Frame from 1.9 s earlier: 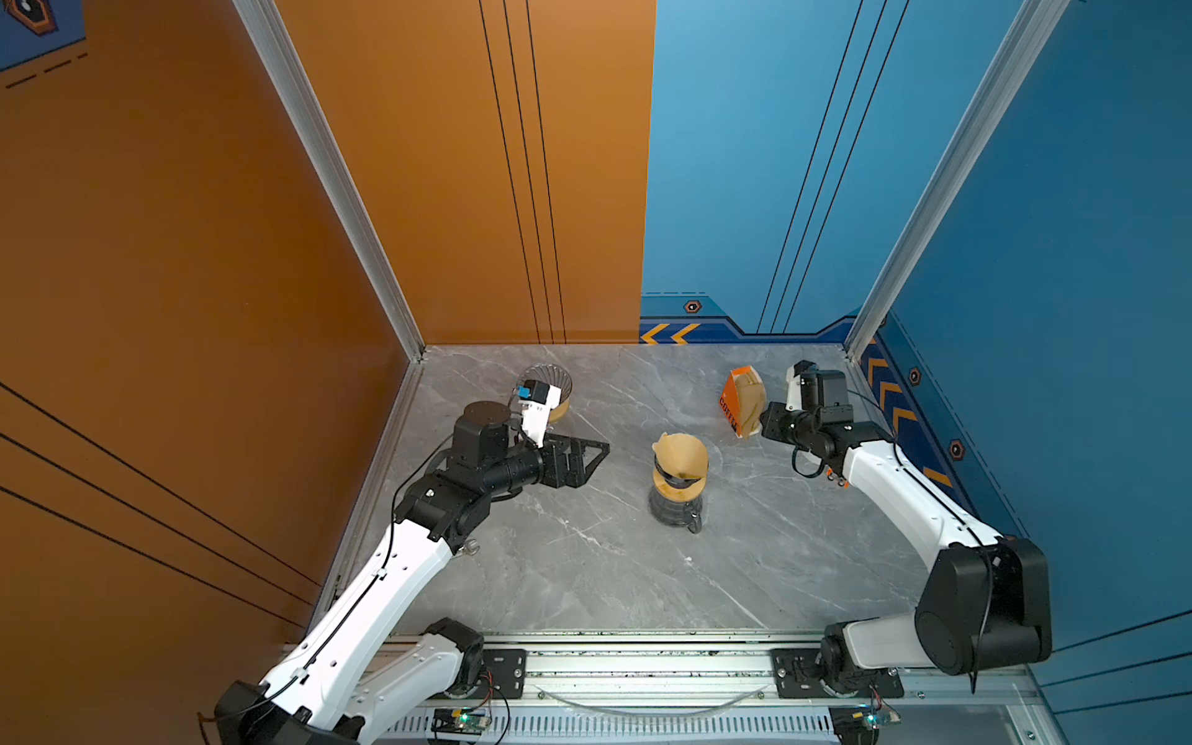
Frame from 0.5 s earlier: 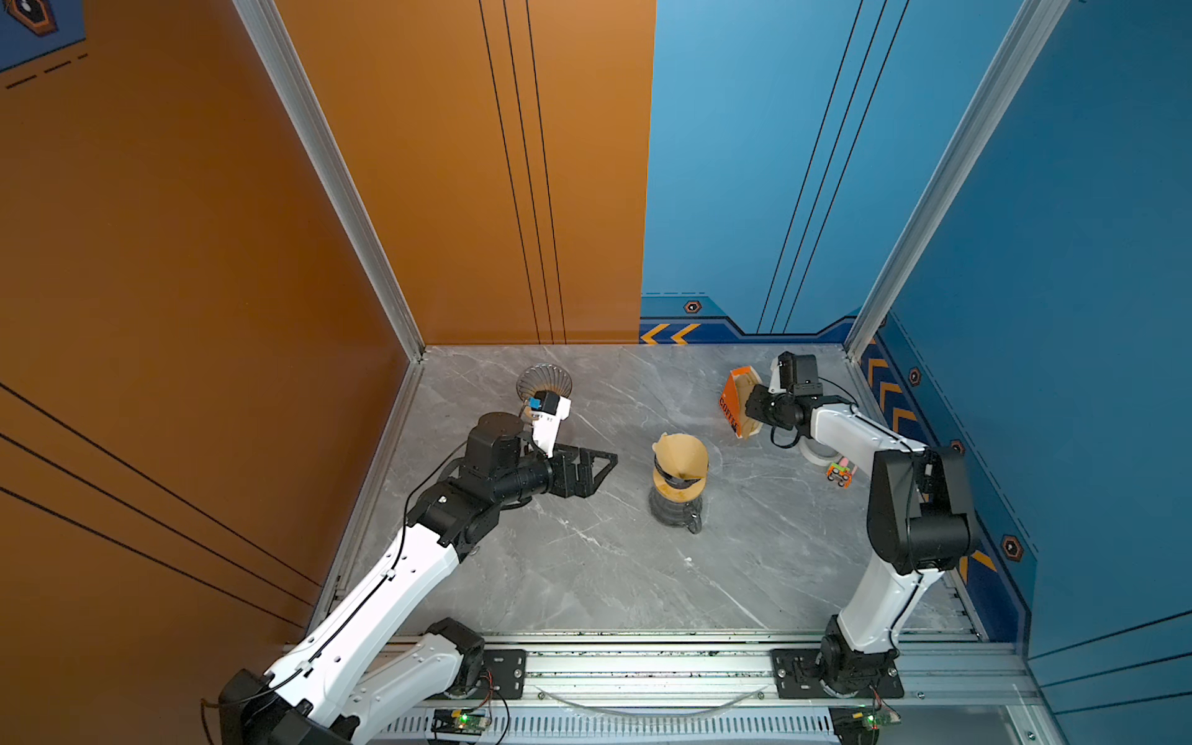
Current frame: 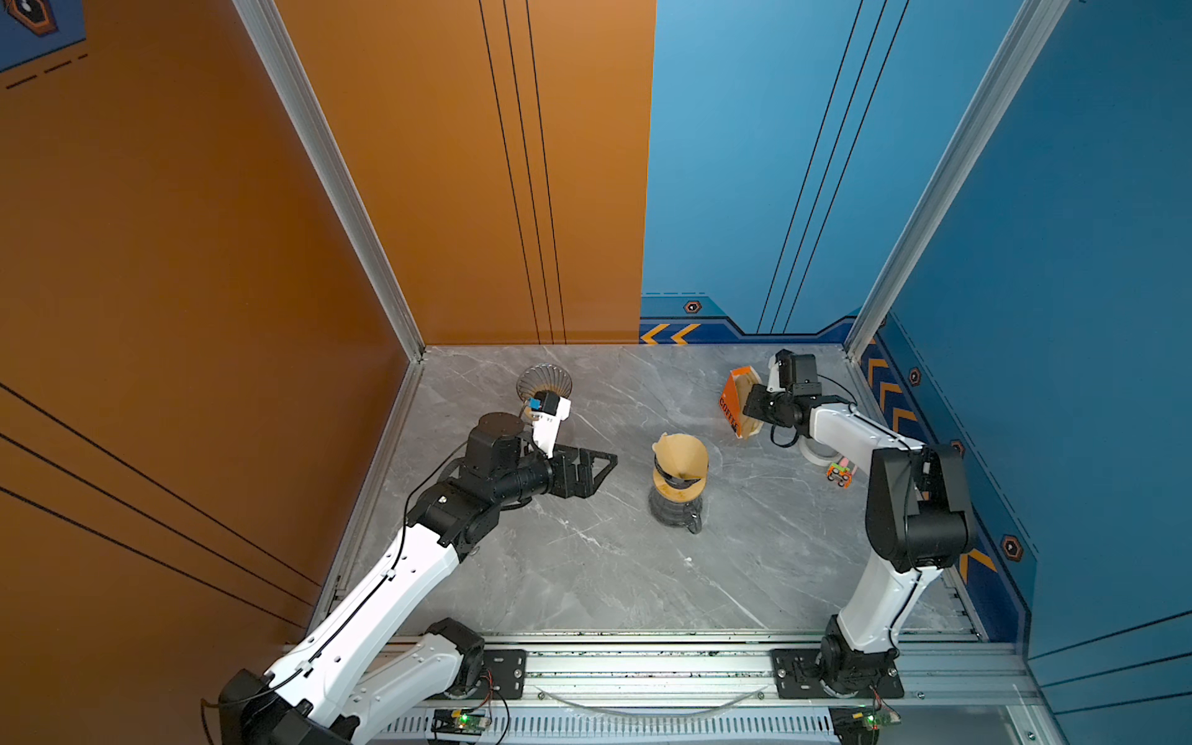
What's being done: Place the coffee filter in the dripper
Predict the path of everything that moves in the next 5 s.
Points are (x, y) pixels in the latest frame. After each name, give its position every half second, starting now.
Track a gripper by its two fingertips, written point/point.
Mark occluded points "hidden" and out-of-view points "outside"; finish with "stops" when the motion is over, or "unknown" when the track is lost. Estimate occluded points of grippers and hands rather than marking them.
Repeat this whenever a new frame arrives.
brown paper coffee filter: (751, 404) (751, 400) (732, 392) (701, 390) (618, 538) (521, 595) (501, 600) stops
robot's left gripper: (580, 453)/(616, 461) (584, 450)/(618, 455) (591, 432)/(619, 438) (570, 397)/(589, 403) (529, 387)/(553, 383) (532, 424)/(559, 416) (505, 484)/(540, 469) (475, 571)/(519, 540) (468, 599)/(507, 557) (476, 603)/(512, 560) (483, 605)/(516, 560)
robot's right gripper: (750, 402)/(752, 403) (756, 384)/(758, 385) (745, 377)/(746, 377) (706, 367)/(707, 367) (659, 390)/(660, 389) (635, 427)/(638, 425) (612, 493)/(621, 486) (565, 550)/(578, 542) (538, 583)/(553, 576) (527, 588)/(541, 584) (520, 592)/(531, 591)

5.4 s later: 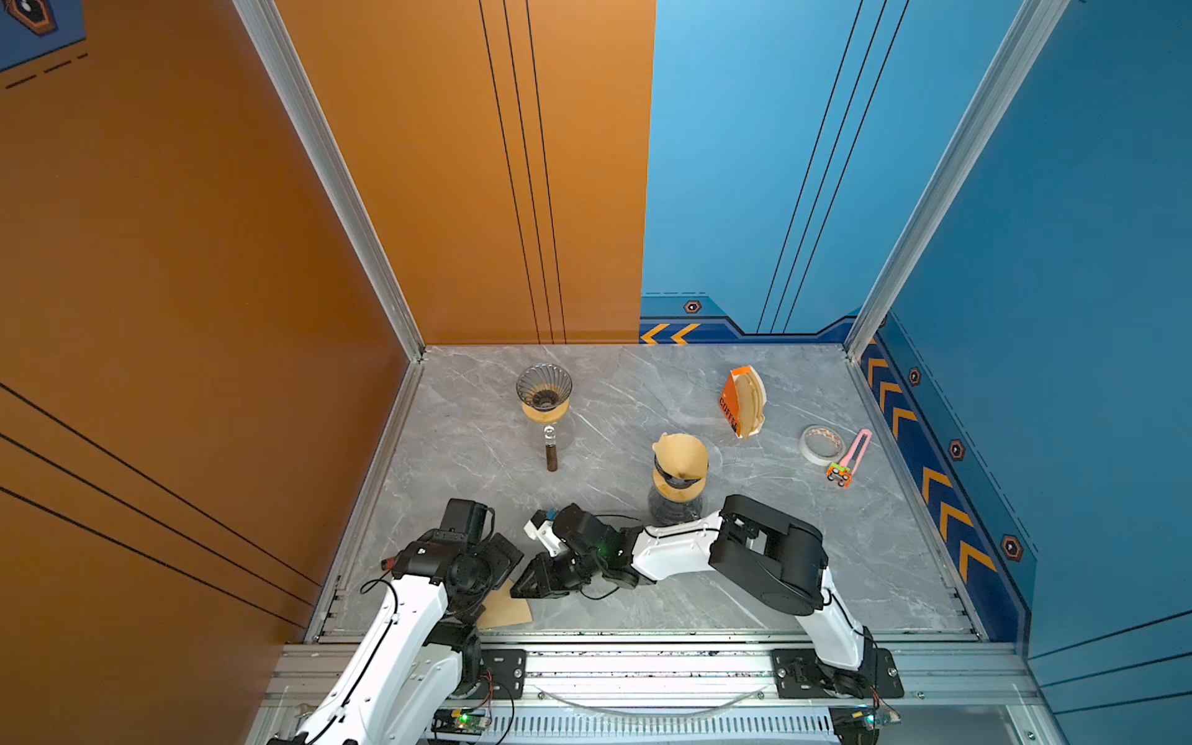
brown paper coffee filter: (501, 600) (501, 600) (504, 599) (518, 587) (533, 576) stops
robot's left gripper: (484, 605)/(516, 561) (485, 607)/(517, 562) (488, 605)/(518, 559) (491, 584)/(521, 540) (498, 587)/(532, 546) (501, 593)/(534, 553) stops
robot's right gripper: (513, 593)/(522, 593) (515, 593)/(519, 593) (516, 593)/(517, 593) (536, 569)/(537, 569) (551, 562)/(552, 562) (553, 568)/(555, 568) (550, 567)/(554, 567) (540, 564)/(547, 562) stops

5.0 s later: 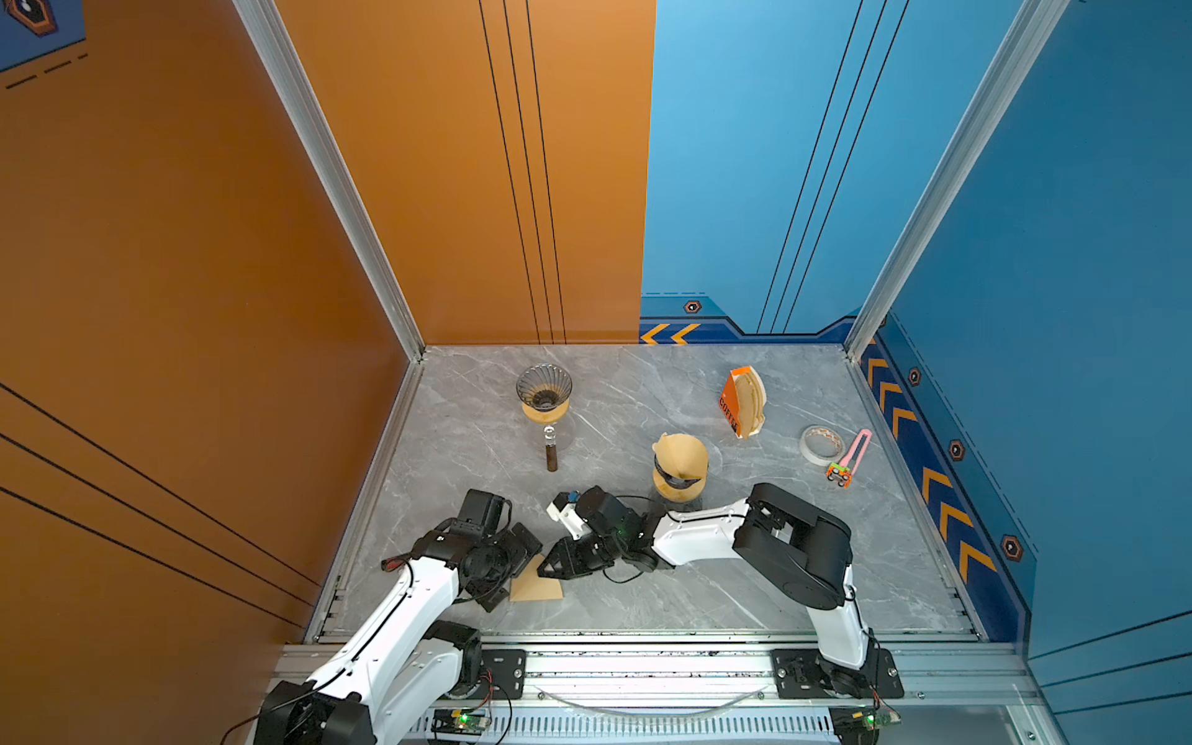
brown paper coffee filter: (534, 579) (533, 579) (538, 577) (542, 577) (555, 551) (569, 499) (584, 446) (609, 436) (637, 436) (650, 445) (654, 448)
robot's left gripper: (508, 591)/(540, 550) (509, 591)/(541, 549) (513, 589)/(542, 546) (516, 588)/(544, 546) (508, 547)/(537, 508) (496, 493)/(526, 461) (477, 435)/(503, 404) (508, 432)/(545, 414) (531, 438)/(564, 436) (534, 439)/(561, 438) (541, 437)/(561, 436)
robot's right gripper: (540, 572)/(547, 571) (533, 573)/(539, 572) (533, 580)/(539, 579) (537, 580)/(540, 580) (550, 558)/(551, 558) (570, 527)/(572, 526) (587, 468)/(588, 467) (592, 438)/(593, 437) (635, 447)/(637, 446) (649, 459)/(651, 458) (653, 462)/(654, 461)

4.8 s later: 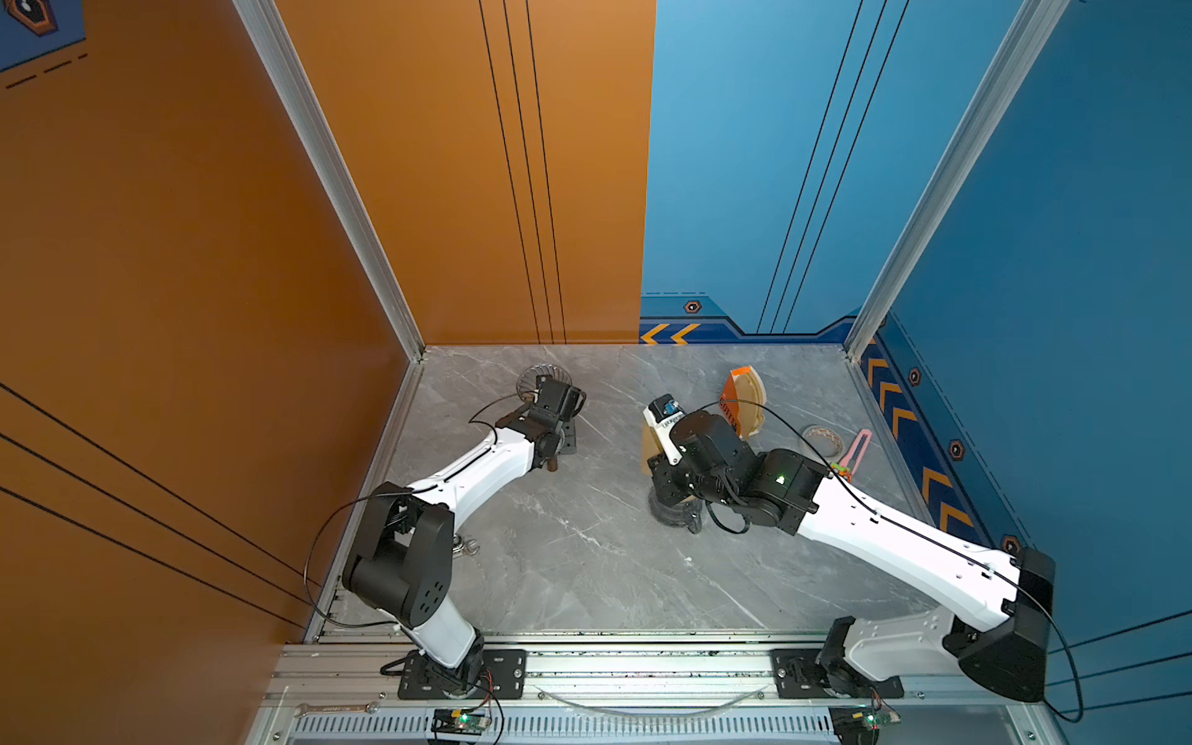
brown paper coffee filter: (654, 447) (656, 449) (658, 450) (660, 455) (663, 456) (665, 456) (665, 456) (665, 456) (647, 445) (621, 435) (588, 450)
glass dripper on wooden-handled carafe: (546, 400) (546, 400) (548, 401) (559, 406) (570, 427) (577, 453) (582, 468) stops
robot's left gripper: (540, 436)/(563, 435) (545, 435)/(560, 434) (546, 435)/(556, 434) (554, 438)/(564, 438) (568, 461)/(578, 462) (569, 493)/(580, 493) (575, 509)/(586, 509) (572, 510)/(590, 511) (555, 511)/(599, 517) (514, 490)/(562, 487) (512, 483)/(550, 479)
robot's right gripper: (651, 462)/(653, 462) (654, 462)/(655, 461) (654, 464)/(656, 463) (656, 467)/(657, 466) (661, 463)/(662, 462) (664, 460)/(665, 460) (665, 460)/(666, 459) (665, 460)/(667, 459) (662, 454)/(663, 453) (619, 446)/(620, 445) (586, 450)/(588, 449)

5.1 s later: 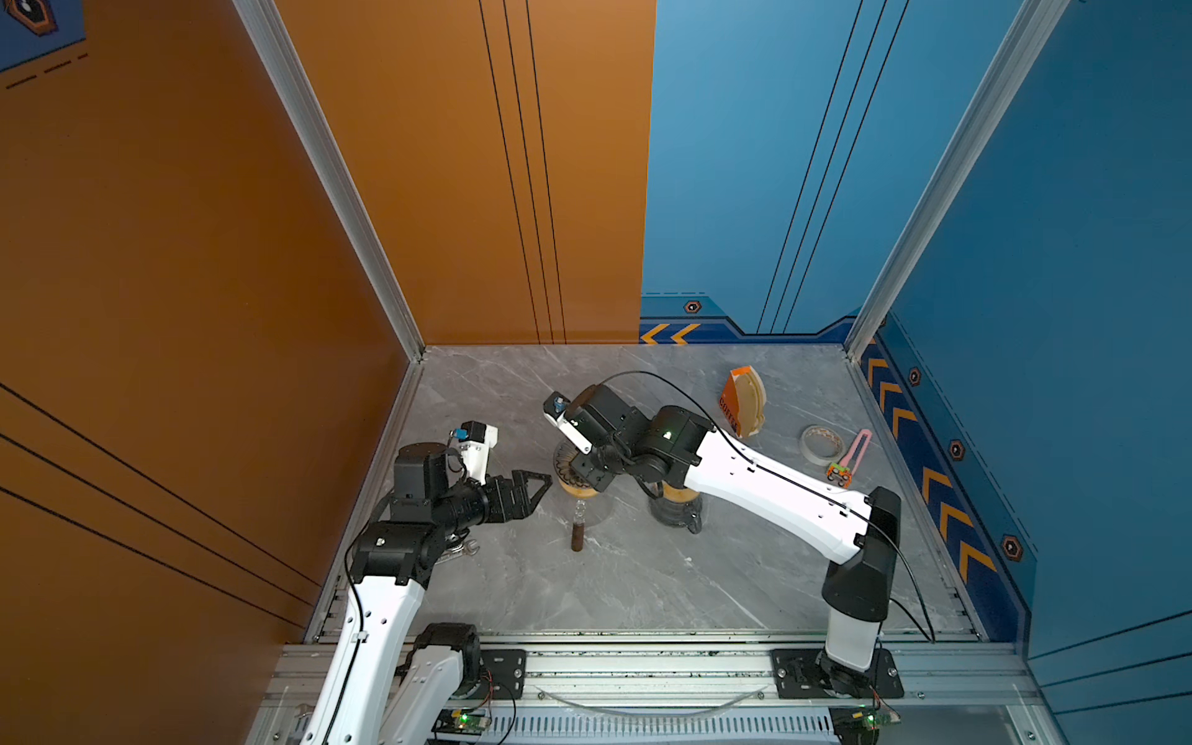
robot's left gripper: (514, 484)/(550, 481) (515, 479)/(551, 479) (513, 479)/(549, 477) (517, 472)/(554, 454) (524, 481)/(563, 458) (528, 483)/(566, 459) (534, 479)/(572, 457) (536, 466)/(576, 446) (534, 471)/(575, 453) stops
robot's right gripper: (584, 452)/(585, 451) (580, 463)/(582, 460) (574, 467)/(584, 454) (584, 456)/(596, 442) (582, 462)/(613, 433) (580, 462)/(617, 430) (589, 444)/(627, 415) (592, 442)/(629, 413) (593, 448)/(627, 421) stops

